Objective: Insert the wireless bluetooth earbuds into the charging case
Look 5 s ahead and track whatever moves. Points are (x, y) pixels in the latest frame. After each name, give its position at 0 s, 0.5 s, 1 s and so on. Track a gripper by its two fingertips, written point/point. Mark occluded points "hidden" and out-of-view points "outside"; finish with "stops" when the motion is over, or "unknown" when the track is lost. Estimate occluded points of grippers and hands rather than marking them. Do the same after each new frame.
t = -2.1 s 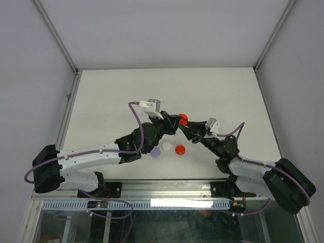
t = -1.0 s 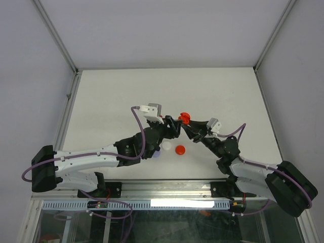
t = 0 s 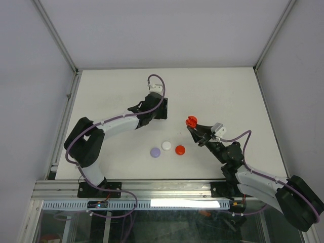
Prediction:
robot's left gripper: (157, 112)/(166, 112) (157, 116)/(164, 117) (158, 116)/(163, 116) (159, 116)/(161, 116) (157, 127)/(158, 127) (152, 131)/(156, 133) (145, 130)/(150, 131) (140, 126)/(147, 127) (143, 123)/(153, 123) (144, 127)/(154, 127) (145, 129)/(153, 130)

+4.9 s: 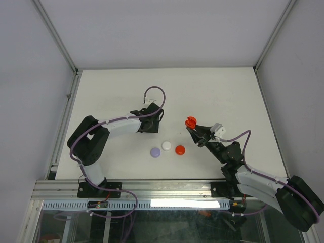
red charging case: (191, 122) (191, 122) (191, 122) (191, 122) (190, 123) (187, 123) (183, 121) stops
robot's left gripper: (144, 129)/(154, 130) (145, 129)/(152, 130) (148, 128)/(152, 128) (150, 129)/(153, 129) (150, 128)/(152, 128) (155, 118)/(157, 119) (165, 111)/(167, 111) (175, 114)/(177, 115) (181, 117)/(183, 119) stops
robot's right gripper: (188, 126)/(191, 123) (188, 126)/(191, 123) (188, 126)/(191, 123) (188, 126)/(190, 123) (187, 126)/(190, 124) (184, 127)/(187, 125) (180, 125)/(183, 123) stops

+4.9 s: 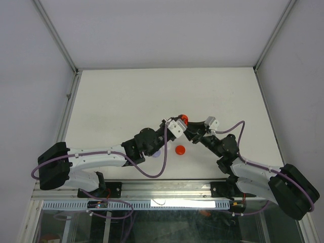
robot's left gripper: (183, 116)/(185, 118) (183, 118)/(185, 120) (183, 120)/(185, 122) (183, 122)/(184, 124) (180, 121)/(185, 127) (178, 117)/(187, 124) (176, 115)/(184, 120) (178, 117)/(186, 121) (178, 120)/(186, 124) (180, 122)/(186, 126) (182, 124)/(188, 128)

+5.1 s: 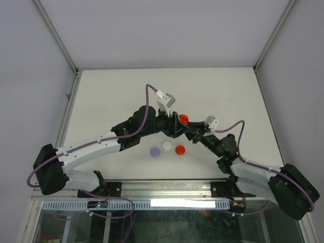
red charging case: (183, 120) (182, 121) (178, 123) (176, 126) (174, 129) (173, 130) (175, 127) (175, 130) (176, 133) stops
robot's left gripper: (183, 124)/(189, 128) (174, 114)/(181, 118) (170, 115)/(177, 119) (177, 121)/(181, 124) (175, 123)/(179, 127) (169, 120)/(174, 125) (139, 114)/(155, 118) (115, 113)/(134, 113) (106, 114)/(123, 109) (95, 120)/(112, 113) (88, 126)/(104, 121)
robot's right gripper: (180, 124)/(182, 121) (179, 125)/(181, 122) (175, 128)/(177, 124) (173, 130)/(175, 127) (171, 133)/(172, 129) (170, 135)/(171, 132) (177, 130)/(179, 129) (174, 136)/(176, 136) (177, 135)/(187, 134) (201, 121)/(219, 122) (224, 121)/(243, 122)

